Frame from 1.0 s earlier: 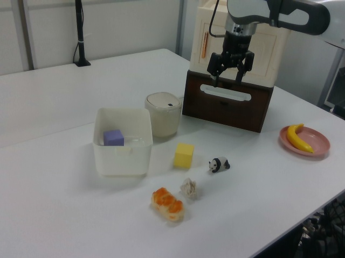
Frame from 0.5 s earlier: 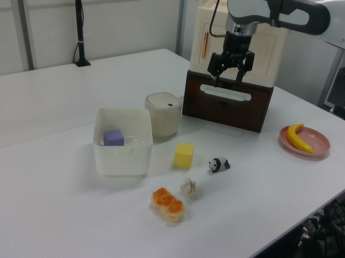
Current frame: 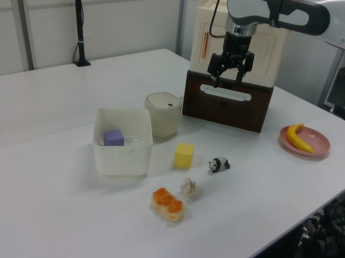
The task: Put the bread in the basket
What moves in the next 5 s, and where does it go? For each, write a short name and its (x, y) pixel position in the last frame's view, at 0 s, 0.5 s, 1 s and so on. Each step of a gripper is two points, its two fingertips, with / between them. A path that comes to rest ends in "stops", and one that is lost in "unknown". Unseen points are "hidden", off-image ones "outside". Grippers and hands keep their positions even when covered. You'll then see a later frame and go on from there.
orange-topped bread roll: (168, 204) (168, 204) (168, 204) (168, 204) (168, 204) (167, 201) (167, 193) (155, 148) (143, 121) (135, 135) (135, 145)
gripper: (238, 84)/(216, 87) (236, 88)/(215, 92) (222, 106)/(202, 112) (195, 135)/(174, 144) (181, 168)/(161, 180) (176, 196)/(158, 211) (169, 197)/(161, 203) (152, 147)/(144, 150) (146, 117)/(134, 117) (147, 117)/(123, 115) (180, 103)/(155, 105)

